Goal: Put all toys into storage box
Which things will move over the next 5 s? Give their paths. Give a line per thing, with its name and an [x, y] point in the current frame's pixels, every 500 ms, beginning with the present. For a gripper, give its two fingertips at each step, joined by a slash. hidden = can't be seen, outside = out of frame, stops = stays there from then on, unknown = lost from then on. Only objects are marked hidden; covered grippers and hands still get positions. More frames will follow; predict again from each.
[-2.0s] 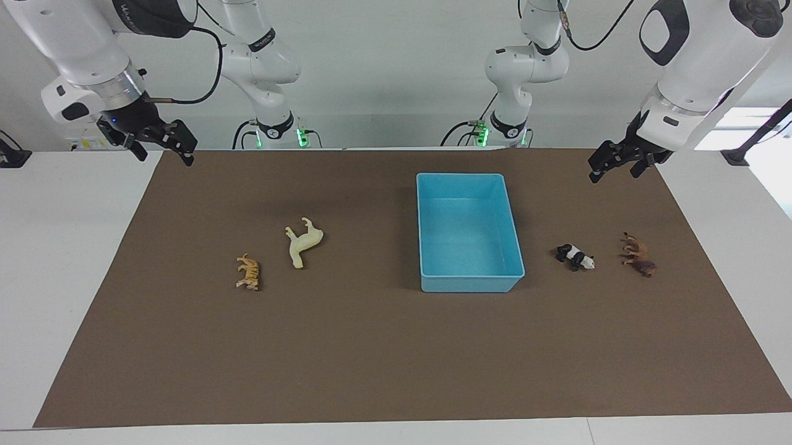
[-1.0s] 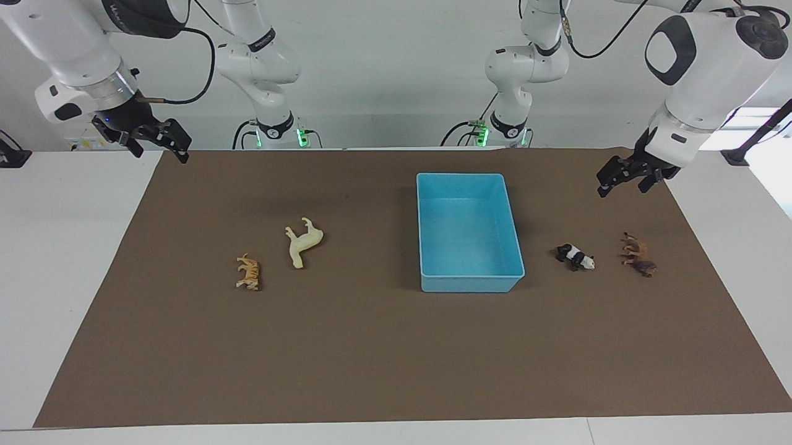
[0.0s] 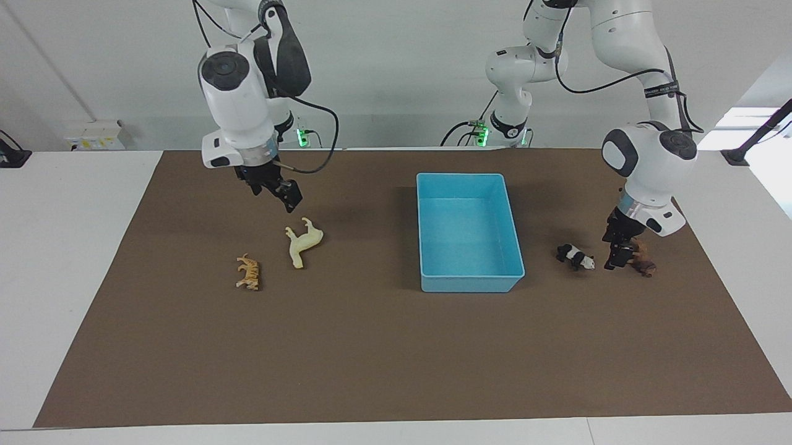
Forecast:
black and white toy panda: [574, 257] [574, 257] [572, 258] [581, 247] [494, 230] [486, 239] [471, 247] stops
cream toy llama: [303, 241] [303, 241] [303, 241] [303, 242] [304, 243] [304, 244] [304, 246] [307, 245] [341, 240] [425, 230] [456, 237]
robot's left gripper: [611, 268]/[608, 242] [598, 279]/[592, 253] [589, 275]/[587, 264] [608, 269]/[606, 257] [508, 253]/[512, 242] [515, 250]/[529, 223] [588, 249]/[598, 223] [656, 252]/[682, 236] [647, 273]/[679, 265] [644, 273]/[676, 267] [641, 274]/[661, 271]
robot's right gripper: [258, 194]/[289, 210] [288, 226]/[314, 243] [289, 234]/[312, 250] [292, 237]/[312, 255] [302, 233]/[322, 252] [306, 233]/[322, 251] [313, 239]/[321, 250] [312, 240]/[320, 251] [338, 228]/[349, 239] [445, 203]/[461, 211] [457, 220]/[479, 232]

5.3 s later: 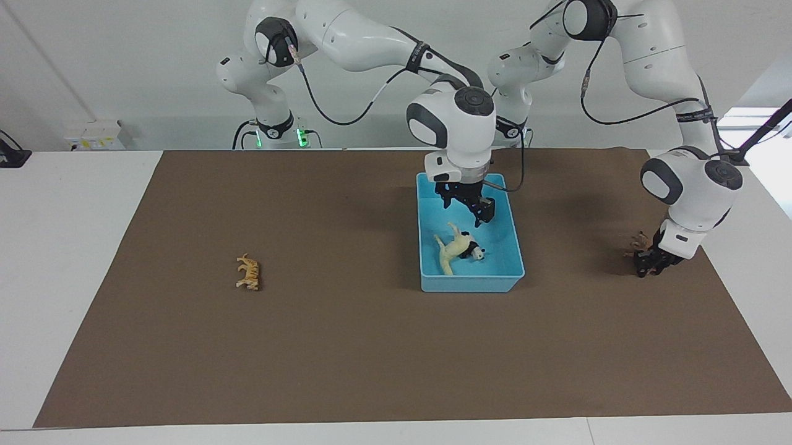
brown toy lion: [641, 252] [636, 250] [583, 229] [516, 233] [483, 240] [483, 239] [483, 239] [483, 239] [483, 239] [483, 236] [483, 231]
orange toy tiger: [249, 272] [249, 272] [249, 272] [249, 272] [249, 272] [247, 273] [247, 278] [294, 264] [397, 234] [460, 223] [455, 218]
robot's left gripper: [643, 275]/[657, 272] [638, 275]/[650, 271] [590, 256]/[601, 249] [491, 250]/[502, 242] [495, 240]/[518, 222] [586, 190]/[619, 180] [592, 179]/[628, 172] [594, 172]/[632, 168] stops
robot's right gripper: [448, 208]/[476, 226] [370, 206]/[407, 219] [289, 246]/[328, 246] [224, 270]/[263, 264] [222, 275]/[258, 268] [229, 281]/[263, 274] [238, 282]/[251, 280] [270, 272]/[283, 270] [399, 229]/[413, 230] [469, 221]/[481, 221] [450, 217]/[486, 221]

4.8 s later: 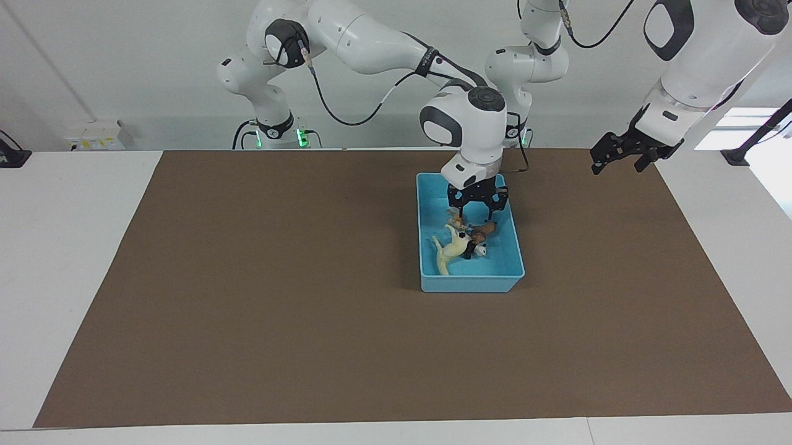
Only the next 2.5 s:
robot's right gripper: [462, 216]/[488, 219] [395, 221]/[436, 226] [236, 237]/[285, 241] [163, 184]/[210, 189] [157, 175]/[200, 181] unknown

